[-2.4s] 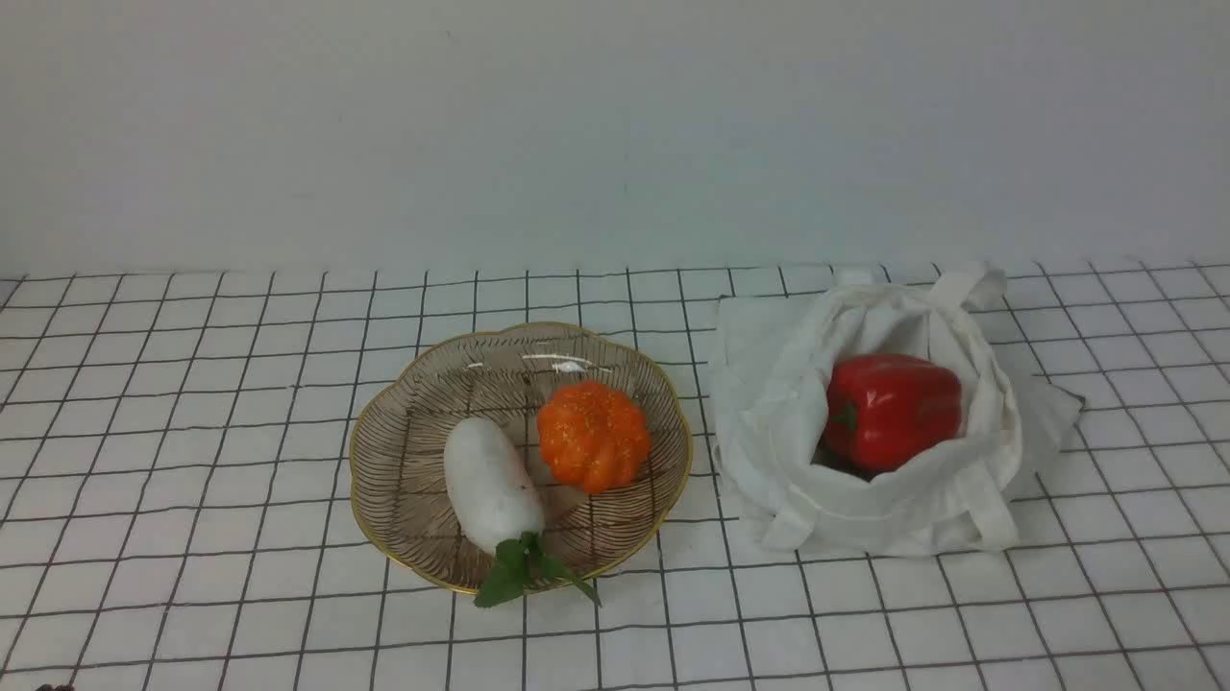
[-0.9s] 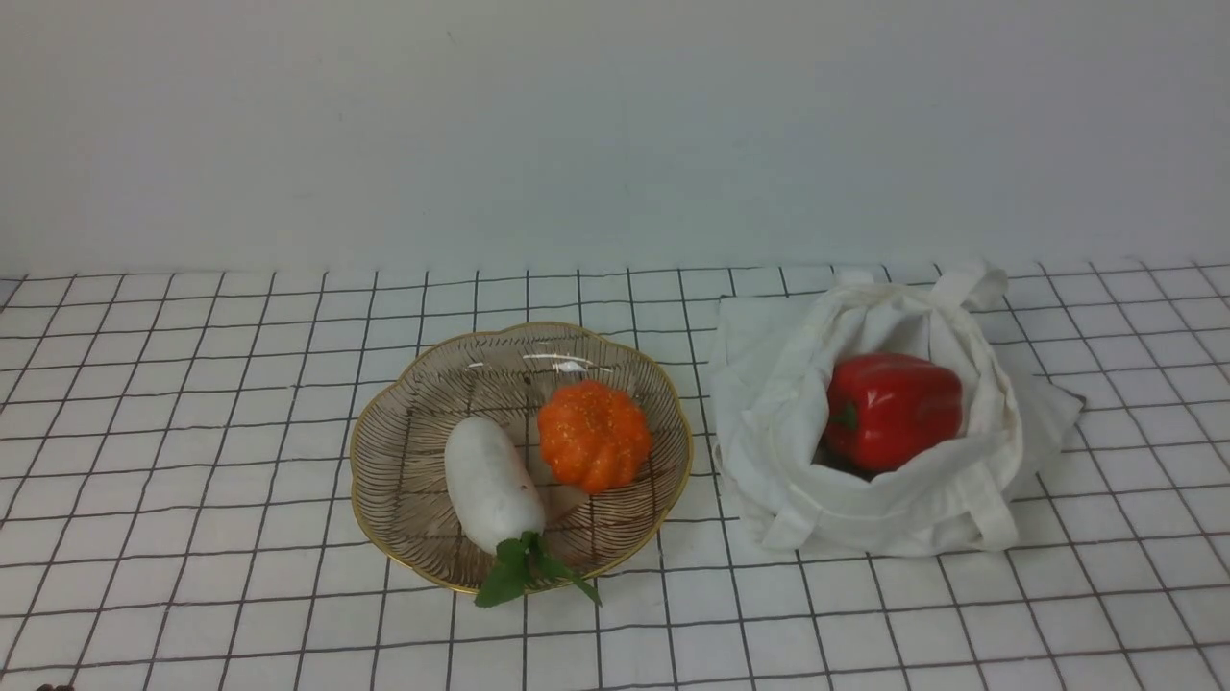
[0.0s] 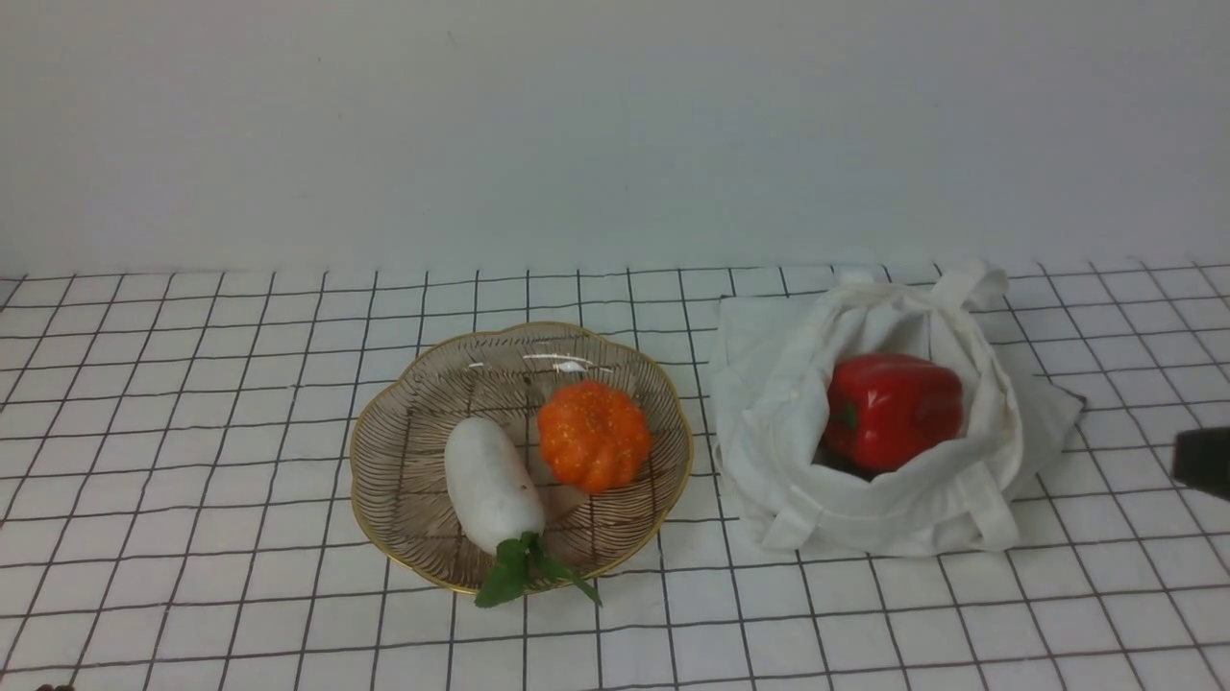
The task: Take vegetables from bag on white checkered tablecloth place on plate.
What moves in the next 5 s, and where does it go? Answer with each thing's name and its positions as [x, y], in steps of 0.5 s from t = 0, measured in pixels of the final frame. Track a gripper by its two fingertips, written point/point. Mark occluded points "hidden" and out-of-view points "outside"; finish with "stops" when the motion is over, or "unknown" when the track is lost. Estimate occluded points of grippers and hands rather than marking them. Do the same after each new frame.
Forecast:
red bell pepper: [894, 413] [894, 413] [894, 413] [892, 413] [882, 390] [880, 409] [880, 408] [879, 400] [873, 394] [866, 396] [859, 397]
robot's right gripper: [1206, 454]/[1207, 454] [1006, 369]/[1066, 355] [863, 395]/[949, 368] [867, 430]/[926, 353] [879, 398]/[903, 366] [913, 353]/[914, 352] [856, 414]/[908, 352] [834, 436]/[893, 367] [883, 429]/[885, 426] [901, 364]/[907, 359] [826, 415]/[890, 359]

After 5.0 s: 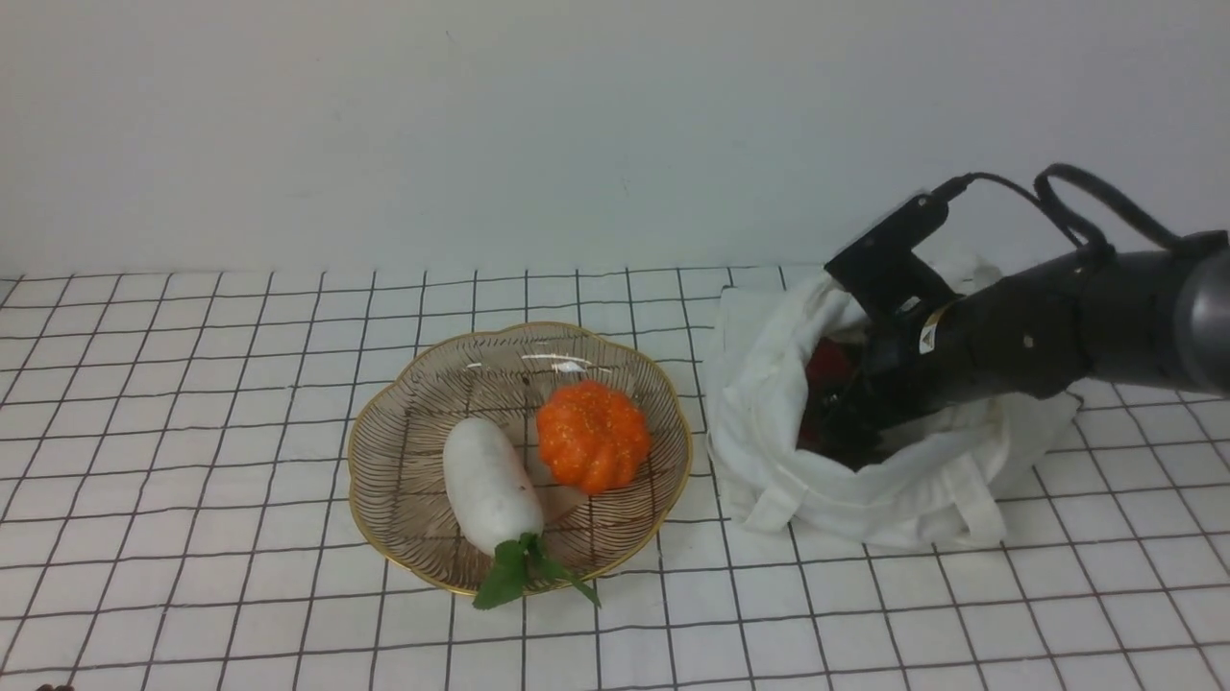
red bell pepper: [859, 397] [857, 403] [854, 408] [893, 370] [757, 359] [631, 402] [600, 458] [575, 503] stops
white radish with green leaves: [500, 503] [500, 503] [500, 503] [500, 503] [500, 503] [490, 506] [474, 511] [461, 514] stops
robot's right gripper: [826, 415]/[890, 359] [763, 405]/[828, 345] [768, 402]/[823, 347] [867, 387]/[940, 332] [757, 320]/[840, 268] [559, 455]/[625, 394] [538, 452]/[606, 391] [575, 397]/[641, 336] outside outside outside

